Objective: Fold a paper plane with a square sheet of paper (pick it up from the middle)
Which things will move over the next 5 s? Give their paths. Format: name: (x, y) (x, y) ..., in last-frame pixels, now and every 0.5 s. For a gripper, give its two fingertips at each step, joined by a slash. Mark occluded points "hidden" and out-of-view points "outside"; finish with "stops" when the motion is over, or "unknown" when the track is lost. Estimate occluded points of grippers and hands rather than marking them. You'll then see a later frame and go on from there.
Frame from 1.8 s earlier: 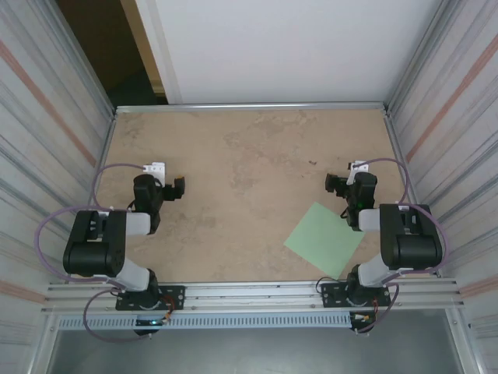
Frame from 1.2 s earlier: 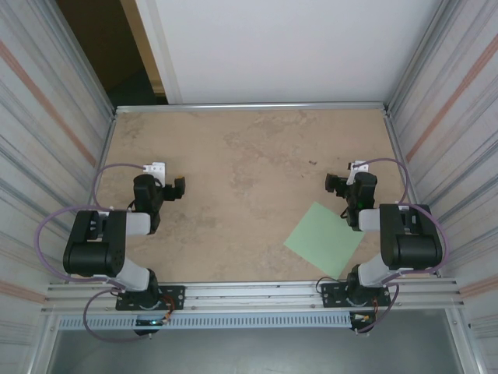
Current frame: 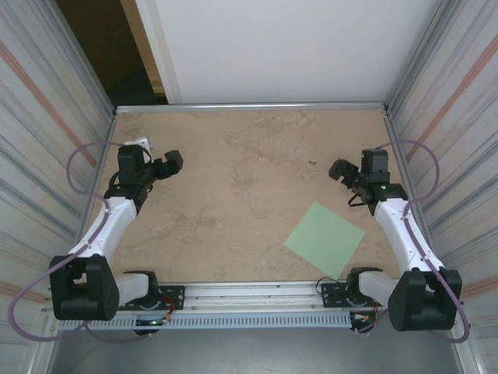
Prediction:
light green paper sheet: (324, 241) (324, 241) (310, 228) (247, 213) (247, 213) (247, 213) (244, 210) (239, 206) (233, 205) (235, 199) (243, 182)
robot's left gripper: (153, 164)/(177, 156) (163, 172)/(185, 164) (167, 173)/(188, 165) (172, 178)/(191, 168) (222, 196)/(238, 193) (227, 207)/(240, 202) (225, 208)/(239, 201) (225, 208)/(239, 199) (223, 208)/(237, 200) (222, 209)/(227, 206) (234, 176)/(237, 174)
robot's right gripper: (336, 169)/(360, 183) (307, 208)/(330, 224) (289, 200)/(310, 214) (227, 193)/(246, 200) (269, 202)/(279, 208) (269, 210)/(275, 214) (265, 206)/(271, 210) (250, 200)/(256, 203) (241, 201)/(247, 204) (247, 201)/(254, 204) (267, 165)/(279, 176)

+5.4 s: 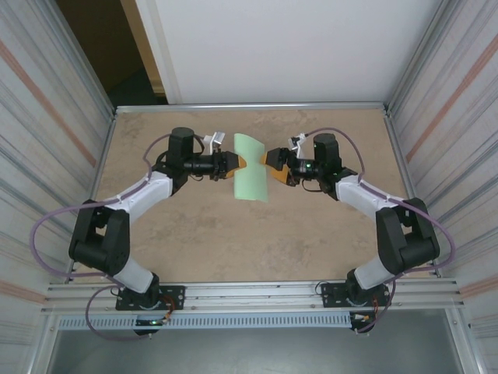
light green paper sheet: (250, 168) (249, 168) (249, 171) (249, 178) (251, 174) (261, 180) (263, 193) (253, 197) (251, 198) stops
robot's left gripper: (244, 168)/(246, 165) (239, 165)/(240, 162) (237, 175)/(239, 172) (228, 193)/(238, 183) (210, 191)/(221, 179) (213, 199)/(224, 187) (211, 198)/(224, 184) (227, 203)/(242, 192) (234, 207)/(249, 200) (239, 205)/(249, 200) (238, 207)/(247, 204)
robot's right gripper: (261, 161)/(270, 172) (259, 158)/(263, 166) (264, 168)/(264, 168) (268, 173)/(268, 174) (249, 163)/(250, 164) (277, 167)/(277, 167) (251, 174)/(252, 174) (265, 191)/(266, 192) (258, 191)/(258, 191) (258, 191)/(259, 192) (272, 181)/(282, 188)

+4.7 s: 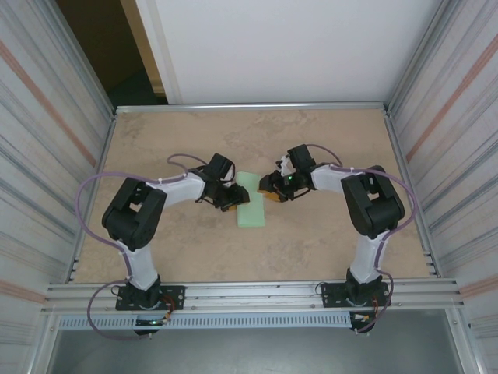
robot's left gripper: (238, 207)/(248, 203) (238, 208)/(247, 205) (237, 210)/(247, 208) (237, 211)/(247, 208) (236, 212)/(247, 209) (236, 212)/(247, 209) (236, 212)/(248, 209) (236, 211)/(248, 208) (237, 187)/(249, 184) (255, 198)/(256, 198) (249, 204)/(249, 204)
robot's right gripper: (258, 190)/(266, 195) (277, 184)/(287, 191) (279, 190)/(289, 197) (273, 192)/(282, 198) (262, 194)/(267, 197) (258, 196)/(260, 197) (257, 200)/(258, 200) stops

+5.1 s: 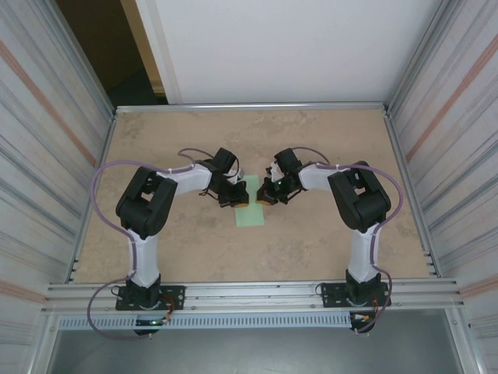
robot's left gripper: (247, 204)/(247, 204) (226, 209)/(227, 209) (249, 196)/(249, 196) (224, 194)/(224, 194) (248, 192)/(248, 192) (225, 184)/(225, 184) (244, 183)/(244, 183) (218, 170)/(219, 170) (246, 204)/(247, 204) (242, 213)/(242, 213) (225, 217)/(225, 217)

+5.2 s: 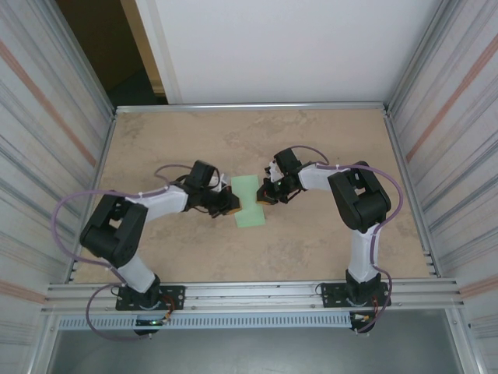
robot's left gripper: (241, 208)/(241, 208) (245, 220)/(245, 220) (228, 232)/(228, 232) (242, 198)/(243, 197) stops
robot's right gripper: (259, 203)/(259, 203) (259, 203)/(259, 203) (258, 203)/(258, 203) (261, 192)/(267, 195) (267, 204)/(280, 212) (265, 205)/(275, 213) (259, 215)/(267, 222) (258, 221)/(266, 226) (258, 217)/(264, 221) (260, 217)/(263, 219) (264, 220)/(265, 220)

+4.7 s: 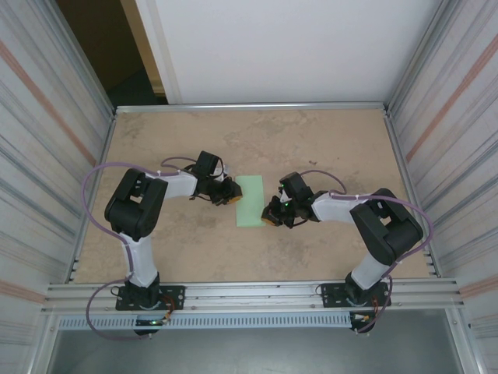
robot's right gripper: (262, 217)/(263, 218) (265, 221)/(266, 221) (262, 215)/(262, 215) (248, 206)/(248, 206) stops

